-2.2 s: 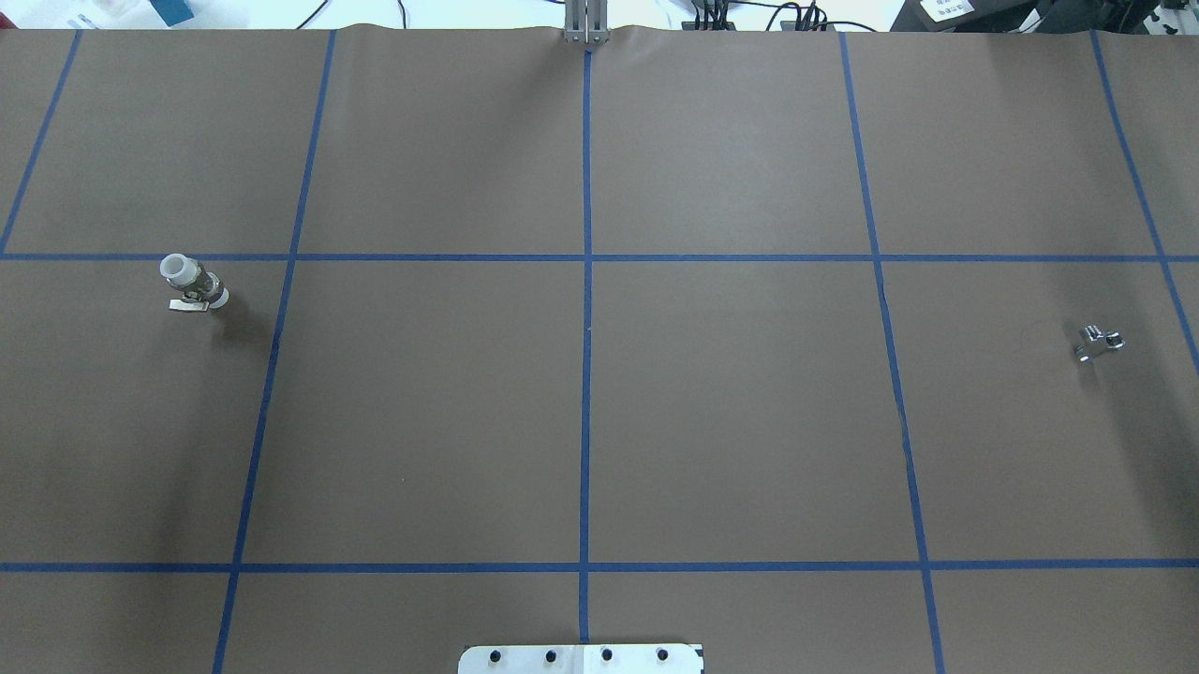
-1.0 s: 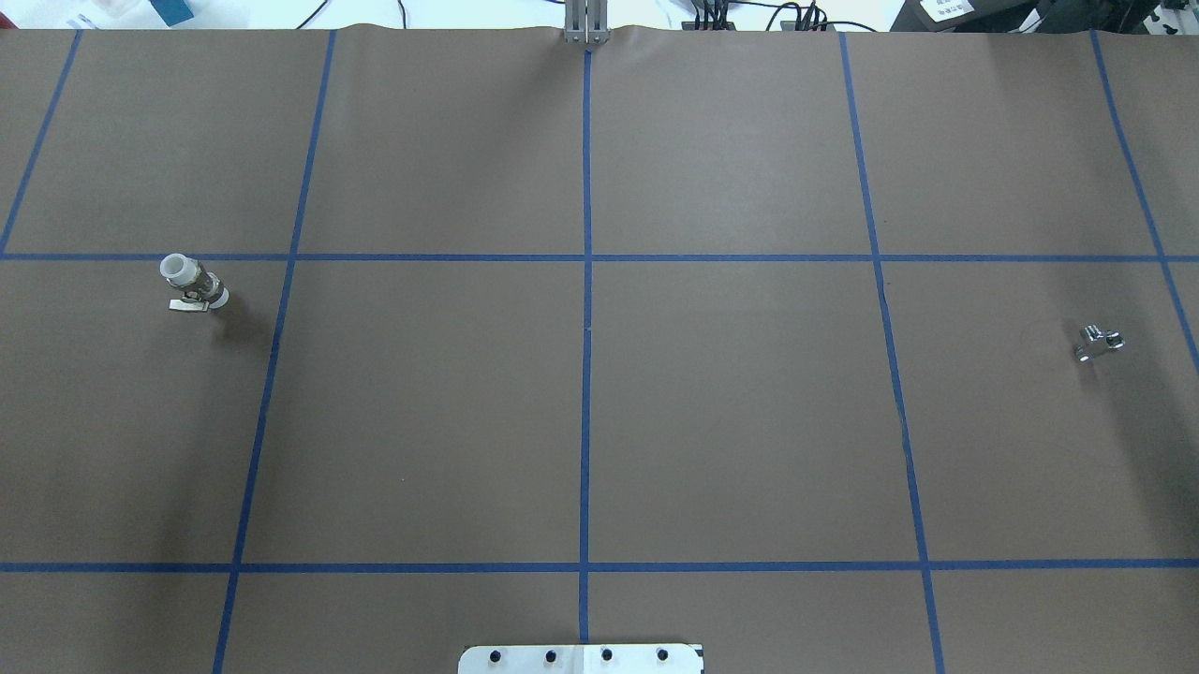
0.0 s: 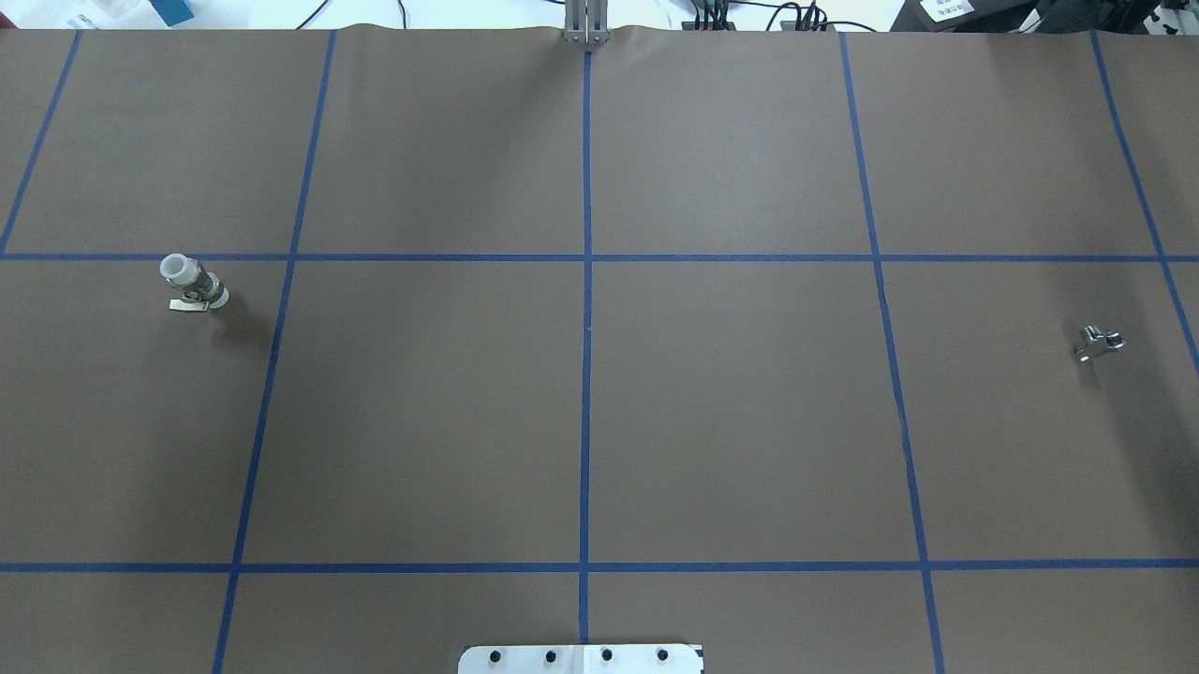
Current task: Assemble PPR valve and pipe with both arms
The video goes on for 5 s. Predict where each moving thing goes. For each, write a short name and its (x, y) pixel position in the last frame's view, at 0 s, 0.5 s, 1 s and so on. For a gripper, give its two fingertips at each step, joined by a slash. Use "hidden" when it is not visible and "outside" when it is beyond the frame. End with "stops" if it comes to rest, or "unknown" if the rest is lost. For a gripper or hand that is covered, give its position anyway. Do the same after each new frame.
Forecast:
white PPR valve with handle: (195, 285) (195, 285) (195, 285) (195, 285) (195, 285) (195, 285) (195, 285) (195, 285) (200, 285) (224, 267) (350, 278)
robot's left gripper: outside outside/(13, 196) (82, 240)/(167, 247) (122, 252)/(199, 258) (129, 256)/(204, 263) (139, 261)/(212, 268) (148, 264)/(218, 271) (167, 269)/(209, 273) (175, 269)/(209, 272) (231, 231)/(267, 234) (364, 258)/(401, 258)

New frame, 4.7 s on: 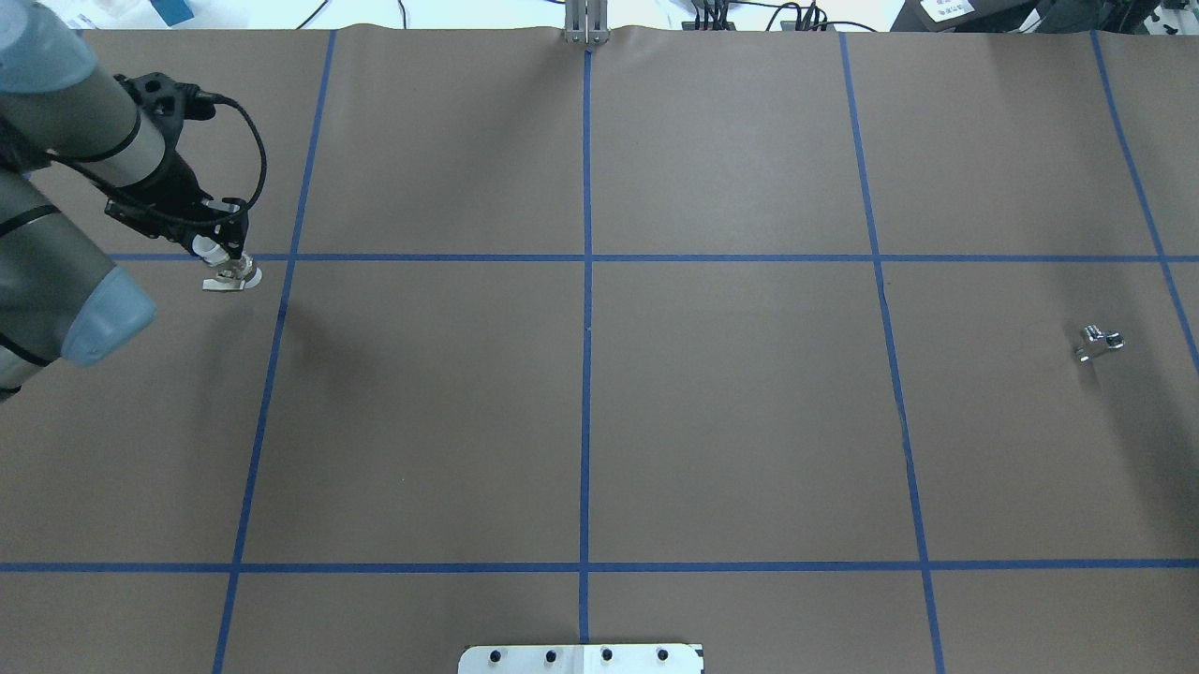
white PPR valve with handle: (227, 264) (408, 284) (535, 297) (578, 302) (586, 305) (588, 308) (588, 313) stops
robot's left gripper: (266, 226)/(303, 228) (411, 280)/(449, 280) (525, 294)/(562, 293) (558, 298)/(594, 297) (565, 299)/(600, 298) (568, 302)/(603, 302) (568, 309)/(602, 309) (569, 312)/(602, 312) (568, 312)/(603, 312) (550, 307)/(622, 308) (490, 278)/(565, 276)

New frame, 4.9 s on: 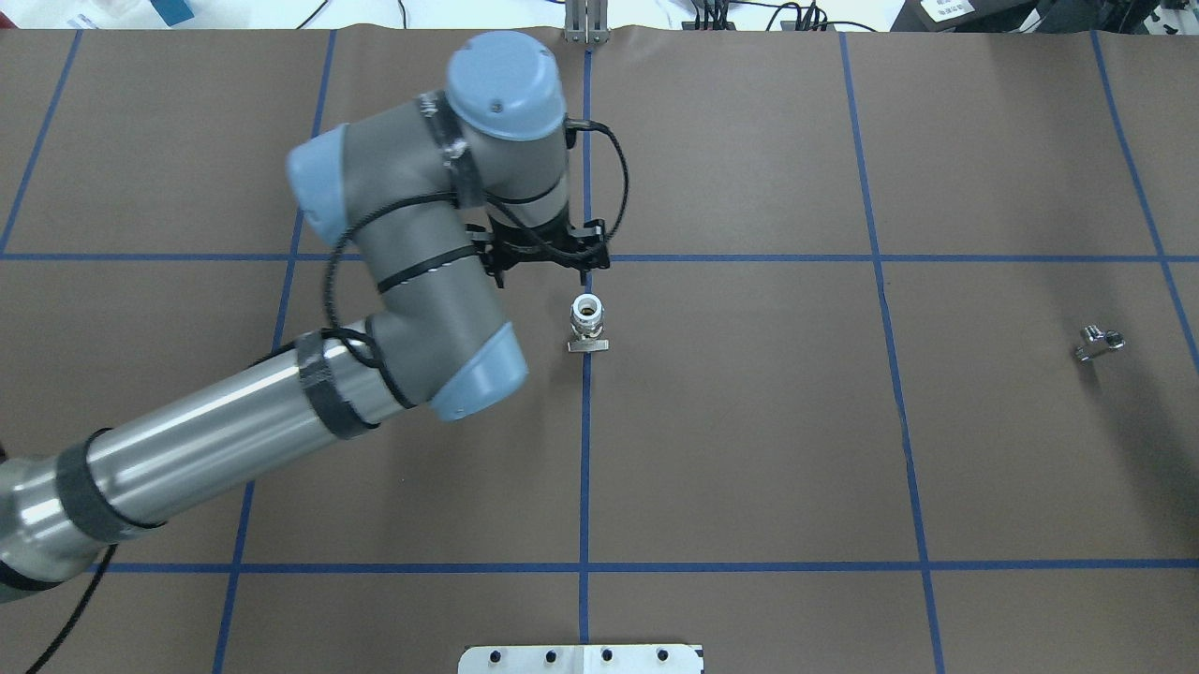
small chrome pipe fitting: (1098, 343) (1098, 343) (1098, 343) (1098, 343) (1098, 343) (1098, 343) (1098, 343) (1092, 333) (1041, 268) (950, 195) (820, 213)
robot's left gripper: (509, 283)/(583, 282) (342, 262)/(421, 270) (250, 265)/(331, 276) (192, 272)/(274, 287) (188, 272)/(269, 287) (188, 273)/(270, 288) (191, 274)/(273, 290) (193, 274)/(274, 289) (165, 274)/(245, 294) (16, 241)/(93, 279) outside/(46, 284)
robot's right gripper: outside (1137, 249)/outside (1106, 304)/(1164, 283) (1080, 336)/(1137, 315) (1078, 347)/(1128, 329) (1082, 343)/(1103, 335) (1086, 346)/(1104, 339) (1082, 341)/(1099, 335) (1042, 276)/(1060, 271) (928, 175)/(951, 174) (715, 171)/(741, 178)

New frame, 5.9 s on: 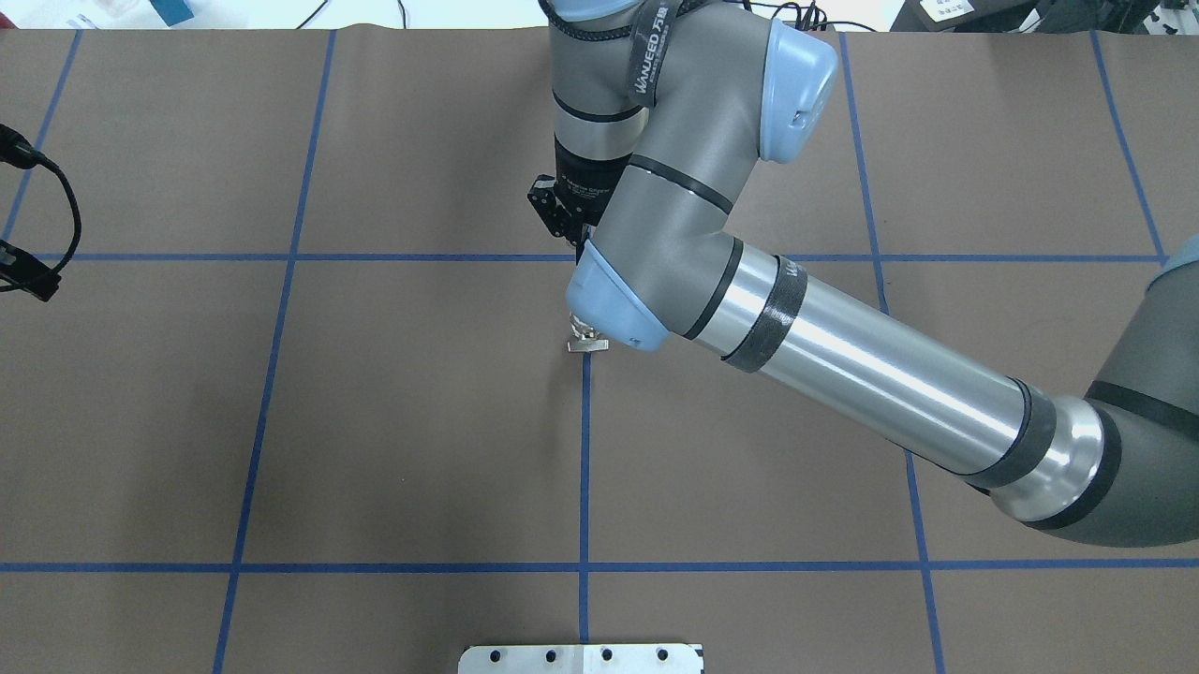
small chrome pipe fitting: (586, 245) (591, 266) (591, 273) stops
robot's right gripper: (584, 264)/(607, 271) (584, 281)/(606, 288) (580, 285)/(602, 291) stops

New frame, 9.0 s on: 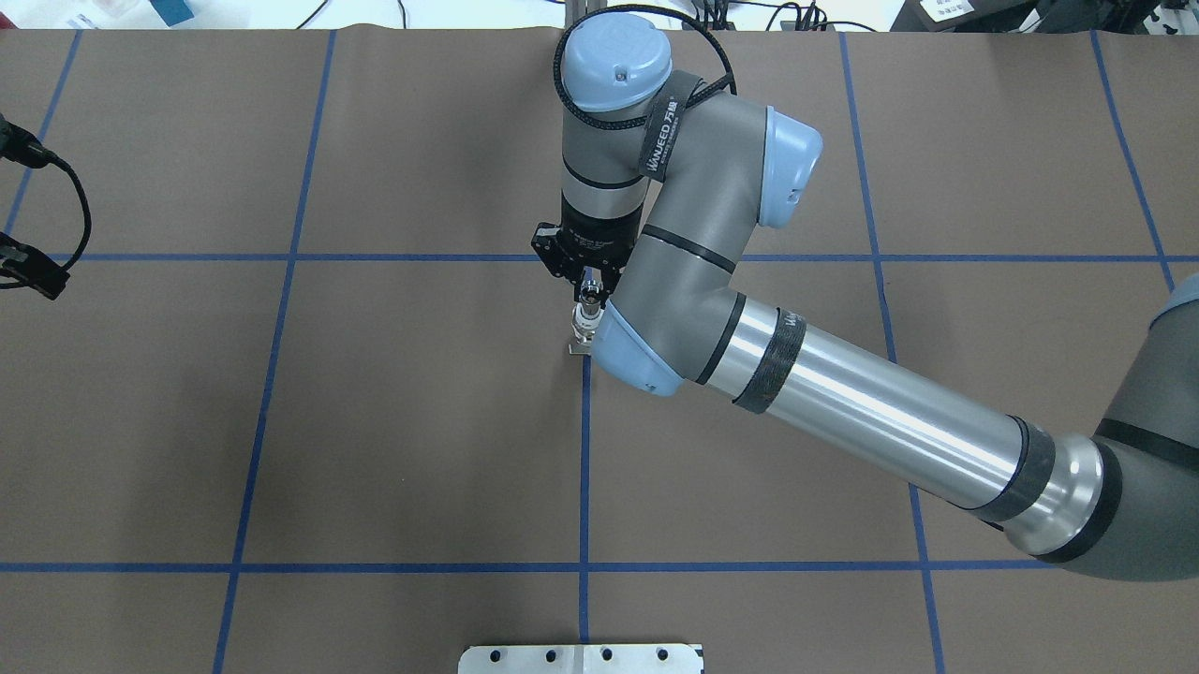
robot's left gripper: outside/(53, 288) outside/(52, 289) outside/(52, 289) outside/(54, 288) outside/(54, 289) outside/(54, 288) outside/(51, 277) outside outside outside outside
robot's right gripper: (579, 298)/(601, 303) (574, 296)/(596, 302) (574, 296)/(596, 302) (574, 296)/(599, 303) (569, 295)/(607, 305) (552, 263)/(619, 283) (690, 161)/(775, 188) (1025, 148)/(1111, 141) outside outside outside

